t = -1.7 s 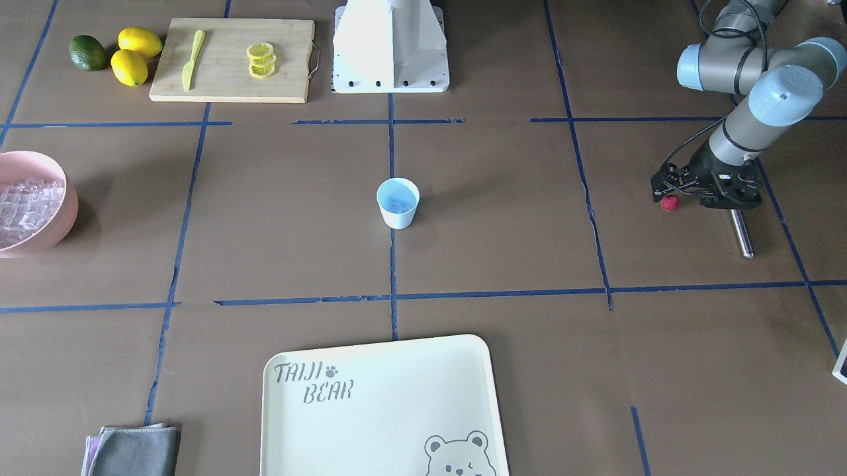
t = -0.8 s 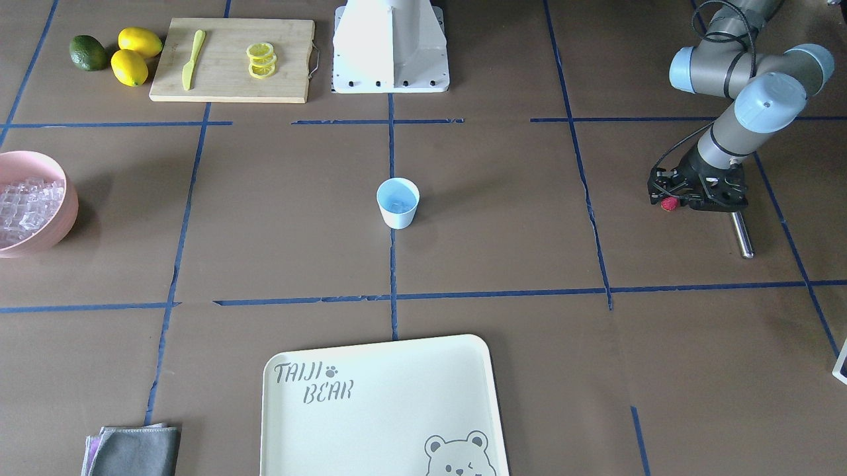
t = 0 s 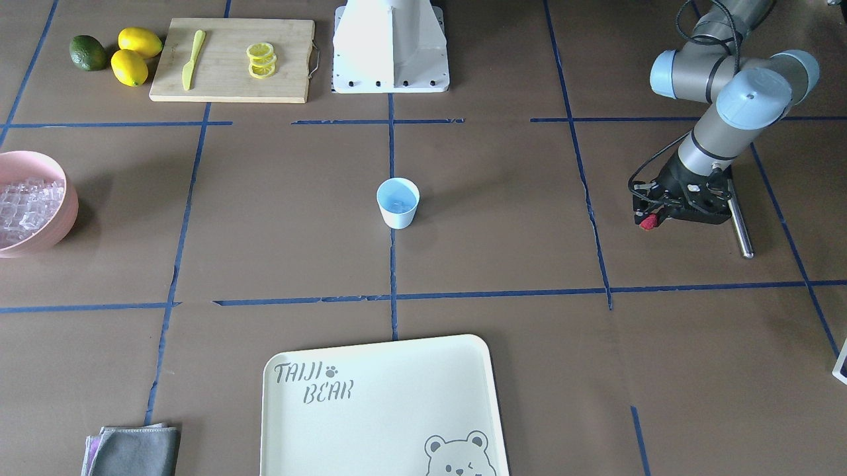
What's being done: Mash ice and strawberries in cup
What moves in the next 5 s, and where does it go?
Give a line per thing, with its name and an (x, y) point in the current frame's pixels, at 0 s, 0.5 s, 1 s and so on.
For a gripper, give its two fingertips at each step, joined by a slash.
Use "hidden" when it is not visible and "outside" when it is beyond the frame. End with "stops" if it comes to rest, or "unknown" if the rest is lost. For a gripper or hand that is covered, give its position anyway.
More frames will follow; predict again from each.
red strawberry: (648, 222) (571, 207) (494, 193) (416, 178) (407, 185) (402, 194) (397, 201) stops
robot's left gripper: (652, 226)/(637, 224) (587, 245)/(570, 242) (495, 215)/(478, 213) (424, 180)/(406, 180) (402, 176)/(385, 176) (415, 184)/(379, 183) (452, 184)/(402, 180) (586, 183)/(534, 171) (778, 182)/(720, 172) outside/(819, 145) outside/(831, 148)

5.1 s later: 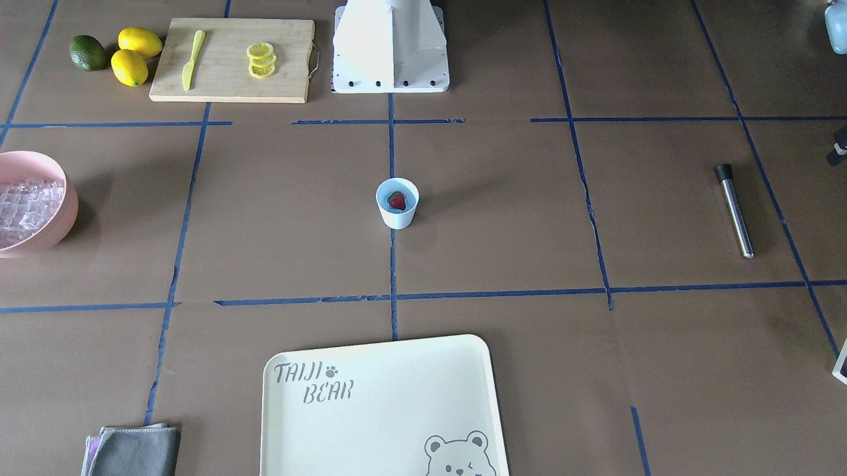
steel muddler with black tip: (735, 210) (735, 210) (735, 210) (733, 210) (729, 213) (721, 227) (706, 262) (643, 269) (538, 237) (435, 201) (414, 190)
robot's left gripper: outside/(831, 162) (808, 217)/(764, 219) (770, 236)/(727, 236) (753, 238)/(723, 238) (743, 238)/(730, 238) (737, 256)/(723, 254) (717, 292)/(700, 284) (643, 296)/(625, 282) (511, 250)/(496, 233) (414, 197)/(404, 180) (382, 175)/(373, 159)

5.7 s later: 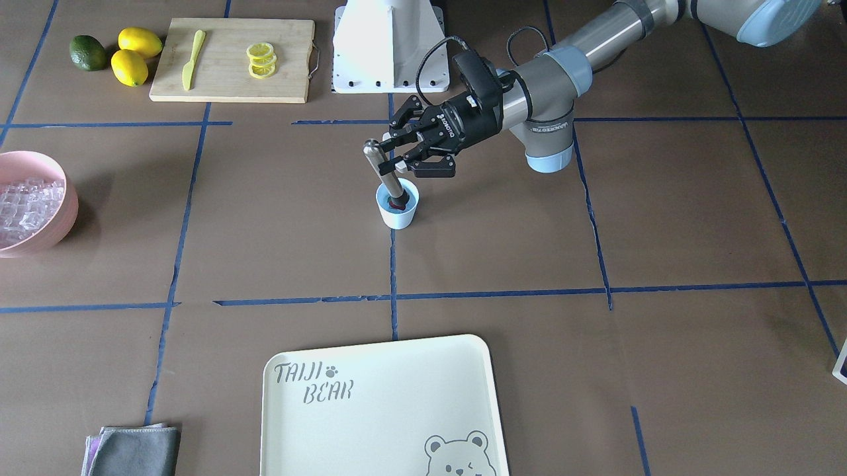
steel muddler with black tip: (386, 175) (390, 178) (389, 178) (408, 181) (463, 186) (566, 195) (669, 204) (741, 208) (756, 202) (771, 195) (764, 197)
robot's left gripper: (373, 171)/(366, 157) (379, 178)/(372, 164) (377, 180)/(370, 166) (378, 182)/(369, 167) (433, 208)/(421, 193) (558, 251)/(543, 239) (675, 258)/(659, 250) (767, 230)/(750, 228) (788, 211)/(772, 211) (788, 222)/(775, 222) (776, 223)/(763, 224)

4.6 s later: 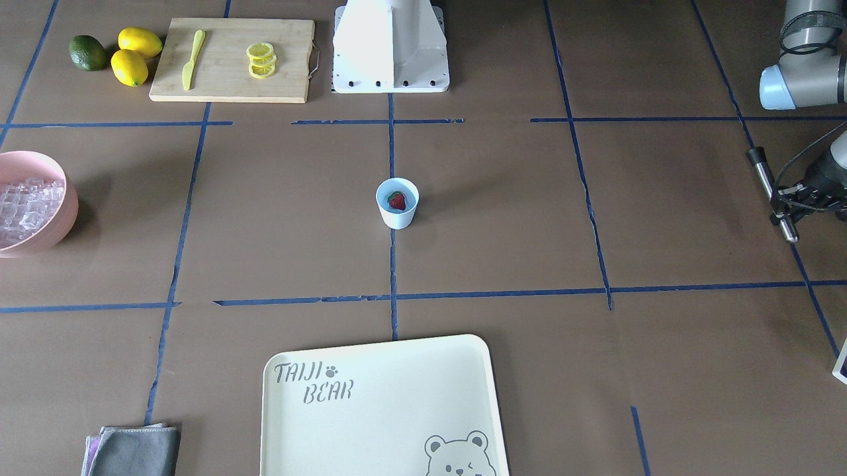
steel muddler with black tip: (773, 194) (763, 198) (753, 202) stops
robot's left gripper: (788, 222)/(774, 223) (775, 223)/(762, 224) (789, 222)/(750, 223) (819, 221)/(770, 218) outside outside stops

